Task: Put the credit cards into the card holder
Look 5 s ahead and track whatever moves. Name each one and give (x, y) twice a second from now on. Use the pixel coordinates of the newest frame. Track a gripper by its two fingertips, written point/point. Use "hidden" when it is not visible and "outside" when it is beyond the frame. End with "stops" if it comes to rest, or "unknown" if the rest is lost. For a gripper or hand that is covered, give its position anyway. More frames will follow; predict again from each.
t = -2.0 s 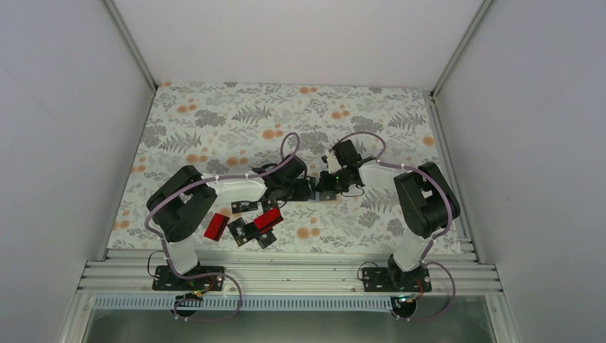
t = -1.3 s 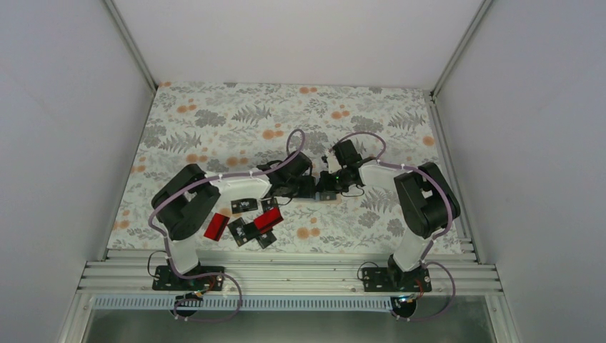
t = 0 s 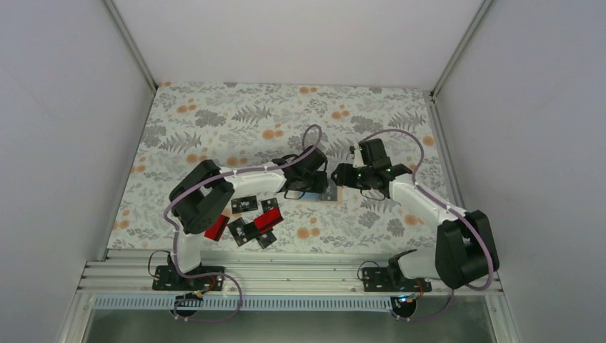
red credit card: (268, 220) (268, 220) (268, 220) (268, 220) (269, 220) (273, 224) (282, 236) (281, 243) stops
robot's left gripper: (317, 185)/(327, 186) (330, 186)/(340, 187) (322, 183)/(332, 184) (272, 207)/(285, 209) (256, 211)/(271, 213) (265, 216)/(280, 218) (283, 226)/(298, 229) (292, 235)/(306, 239) (290, 222)/(305, 226) (269, 221)/(281, 224) (271, 224)/(280, 227)
robot's right gripper: (332, 175)/(347, 178) (342, 171)/(357, 175) (340, 168)/(355, 172) (327, 182)/(341, 184) (322, 189)/(335, 190) (324, 191)/(338, 192) (326, 200)/(339, 202) (325, 207)/(338, 209) (315, 224)/(328, 229) (289, 252)/(303, 260) (283, 248)/(294, 257)

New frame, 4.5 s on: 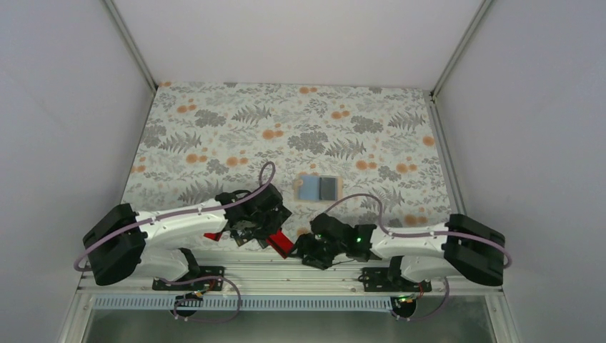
red credit card: (281, 243) (281, 243) (281, 243) (281, 243) (282, 241) (280, 232) (288, 218) (308, 178) (321, 151) (311, 159) (300, 177)
robot's left gripper: (270, 221)/(280, 224) (271, 224)/(280, 227) (273, 227)/(281, 229) (275, 230)/(282, 232) (275, 227)/(282, 229) (278, 223)/(284, 224) (277, 215)/(283, 216) (284, 171)/(291, 172) (291, 155)/(300, 157) (292, 147)/(300, 155) (287, 168)/(292, 178)
robot's right gripper: (288, 254)/(302, 262) (283, 247)/(293, 257) (283, 247)/(292, 257) (280, 247)/(288, 256) (278, 242)/(286, 250) (282, 226)/(288, 231) (290, 218)/(290, 219) (309, 169)/(310, 170) (329, 150)/(330, 150) (319, 158)/(319, 158) (305, 179)/(305, 178)

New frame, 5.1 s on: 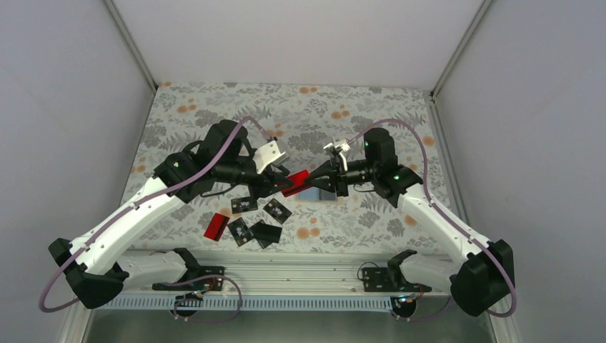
red credit card: (296, 183) (293, 191) (294, 192) (304, 161) (312, 138) (312, 133) (312, 134) (313, 139) (319, 156) (324, 173) (325, 179)
robot's left gripper: (288, 174)/(292, 184) (294, 181)/(295, 186) (296, 186)/(296, 186) (303, 154)/(303, 154) (307, 131)/(307, 131) (305, 126)/(305, 126) (304, 127)/(304, 128) (299, 131)/(306, 138) (289, 155)/(302, 157) (287, 178)/(301, 181) (295, 178)/(312, 183)
robot's right gripper: (304, 181)/(304, 180) (303, 189)/(303, 189) (304, 194)/(302, 179) (311, 168)/(316, 151) (317, 151)/(318, 140) (317, 143)/(316, 138) (317, 139)/(316, 138) (320, 139)/(320, 138) (331, 151)/(331, 151) (328, 175)/(329, 175) (328, 180)/(329, 181)

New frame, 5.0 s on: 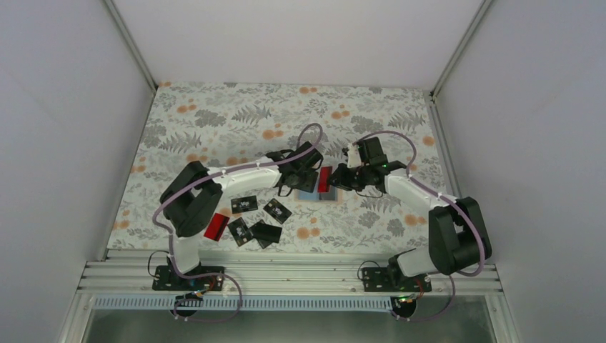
red credit card: (325, 179) (324, 182) (323, 186) (323, 185) (321, 183) (320, 187) stops
robot's left gripper: (296, 177)/(312, 183) (292, 181)/(303, 184) (293, 182)/(298, 183) (291, 185)/(295, 186) stops

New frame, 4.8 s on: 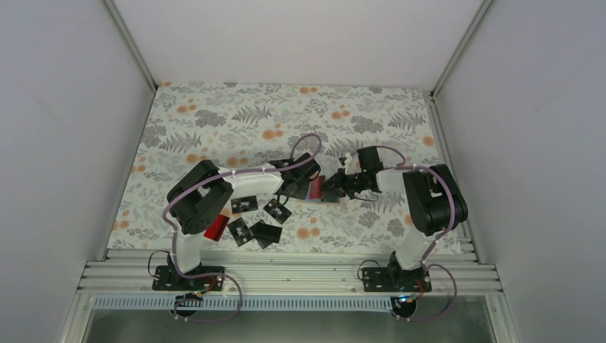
robot's right gripper: (321, 188)/(321, 188) (319, 188)/(320, 188) (318, 191)/(318, 191) (317, 191)/(317, 191) (315, 191)/(316, 192) (313, 190)/(315, 193) (312, 188)/(317, 192) (311, 184)/(321, 191) (305, 184)/(317, 191) (303, 183)/(320, 190) (305, 176)/(324, 182)

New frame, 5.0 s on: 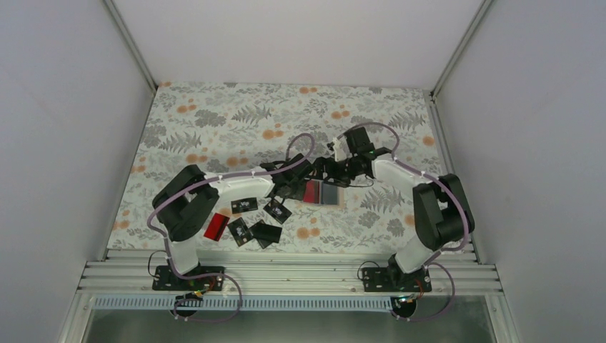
robot's left gripper: (294, 188)/(295, 188) (291, 184)/(299, 185) (301, 193)/(308, 193) (300, 197)/(308, 198) (300, 198)/(308, 198) (302, 197)/(310, 198) (304, 196)/(310, 197) (310, 193)/(310, 193) (311, 190)/(311, 190) (306, 189)/(307, 189) (304, 188)/(305, 188)
robot's right gripper: (305, 176)/(324, 182) (314, 179)/(328, 182) (316, 182)/(320, 183) (314, 190)/(317, 190) (315, 194)/(318, 195) (315, 195)/(318, 195) (316, 195)/(318, 195) (315, 194)/(318, 195) (316, 186)/(324, 187) (329, 194)/(340, 195) (325, 197)/(332, 198)

